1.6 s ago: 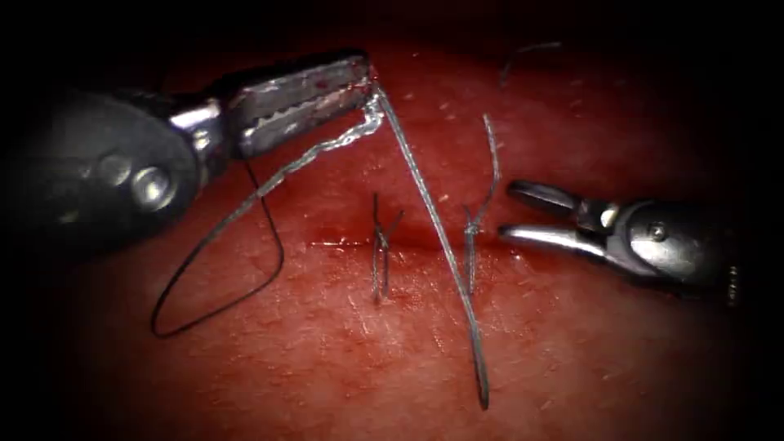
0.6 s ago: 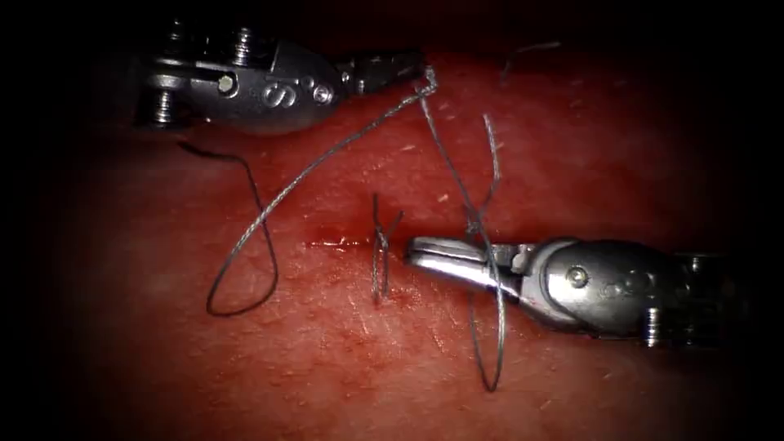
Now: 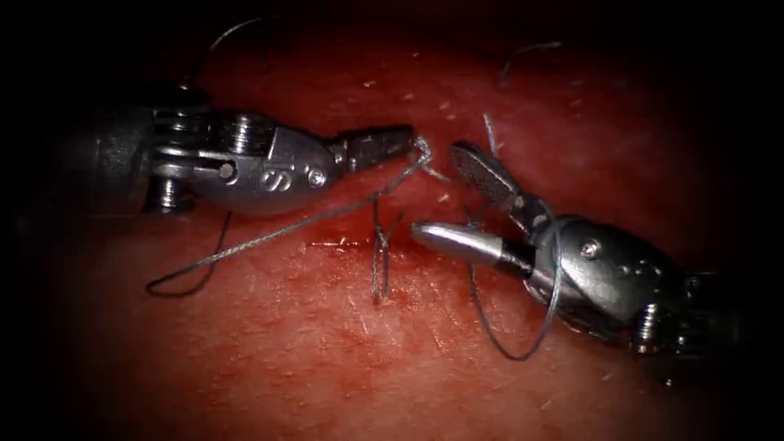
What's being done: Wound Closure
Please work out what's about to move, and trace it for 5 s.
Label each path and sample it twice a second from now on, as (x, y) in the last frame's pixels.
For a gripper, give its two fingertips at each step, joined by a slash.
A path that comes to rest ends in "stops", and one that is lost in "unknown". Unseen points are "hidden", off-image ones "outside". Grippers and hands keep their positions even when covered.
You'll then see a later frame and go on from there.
gray suture thread: (374, 239) (381, 260) (387, 270) (391, 265) (381, 234) (393, 204) (425, 186) (451, 172) (450, 169) (508, 190) (470, 175)
curved suture needle: (239, 31) (264, 56) (279, 71) (278, 71) (282, 64) (285, 57) (285, 53) (285, 49) (283, 44) (298, 25) (298, 25)
left gripper: (412, 131)/(414, 143) (409, 194)/(410, 205) (411, 232)/(413, 243) (422, 232)/(424, 244) (404, 172)/(406, 184) outside outside outside outside outside outside
right gripper: (454, 148)/(413, 230) (477, 138)/(441, 188) (483, 133)/(455, 158) (461, 133)/(448, 147) (465, 136)/(457, 145) (473, 171)/(464, 180) (470, 226)/(461, 235) (467, 273)/(458, 284) (467, 269)/(458, 281) (459, 293)/(450, 304) (469, 303)/(438, 345)

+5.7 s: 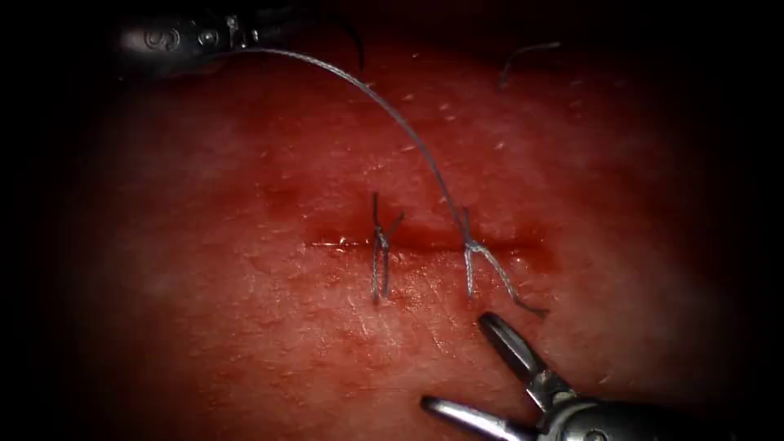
gray suture thread: (416, 153) (396, 160) (393, 140) (416, 145) (445, 172) (451, 178) (452, 178) (452, 175) (451, 172) stops
left gripper: (306, 12)/(311, 28) (331, 20)/(351, 64) outside outside (372, 162)/(414, 245) (388, 115)/(437, 196) (417, 74)/(463, 139) (443, 62)/(474, 105) (478, 77)/(483, 92) (488, 78)/(492, 93) (500, 82)/(505, 100)
right gripper: (483, 317)/(423, 403) (485, 325)/(427, 411) (481, 331)/(425, 416) (475, 336)/(419, 420) (468, 342)/(413, 425) (465, 348)/(409, 430) (460, 353)/(405, 435) (471, 314)/(415, 395) (492, 245)/(434, 325) (554, 158)/(498, 242) (464, 138)/(426, 208)

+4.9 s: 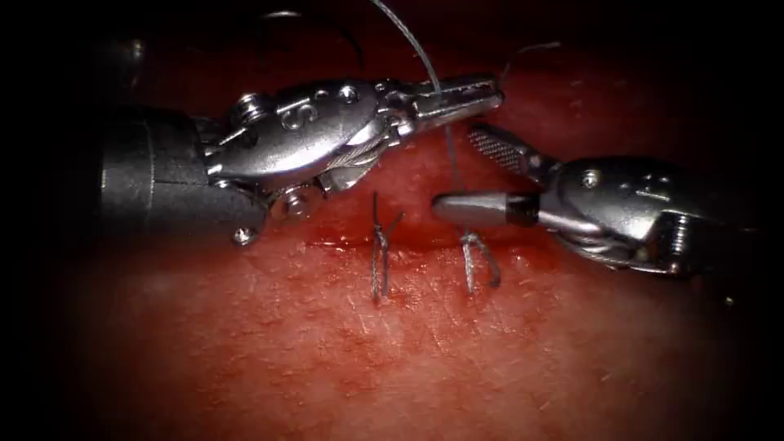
gray suture thread: (453, 169) (459, 169) (459, 172) (460, 172) (462, 186) (480, 245) (483, 257) (483, 257) (483, 255) (479, 252) (475, 248)
left gripper: (497, 81)/(502, 99) (511, 86)/(517, 105) (520, 103)/(526, 121) (520, 106)/(526, 125) (474, 131)/(480, 152) (303, 270)/(308, 296) (213, 312)/(219, 323) (336, 309)/(355, 372) (478, 298)/(507, 411) (507, 282)/(526, 352) (537, 265)/(545, 292)
right gripper: (472, 131)/(434, 203) (434, 164)/(396, 229) (409, 168)/(368, 230) (421, 162)/(375, 222) (462, 152)/(416, 215) (579, 163)/(543, 231) (595, 198)/(559, 269) (604, 219)/(568, 291) (611, 229)/(578, 303) (592, 219)/(565, 296) (572, 208)/(553, 290)

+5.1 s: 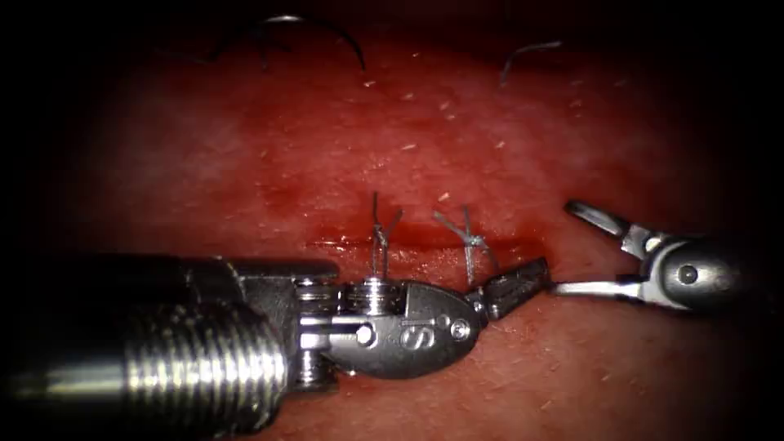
left gripper: (543, 262)/(549, 281) (536, 268)/(541, 287) (534, 269)/(539, 289) (528, 276)/(533, 296) (521, 284)/(526, 304) (427, 310)/(433, 328) (243, 257)/(249, 271) (165, 222)/(202, 302) (216, 225)/(252, 335) (294, 235)/(318, 361) (315, 175)/(336, 284)
right gripper: (568, 206)/(550, 289) (470, 203)/(460, 288) (444, 203)/(432, 291) (441, 202)/(424, 292) (439, 201)/(417, 293) (488, 207)/(461, 299) (532, 206)/(501, 295) (550, 207)/(518, 295) (549, 190)/(521, 284) (544, 168)/(519, 269) (551, 115)/(534, 219)

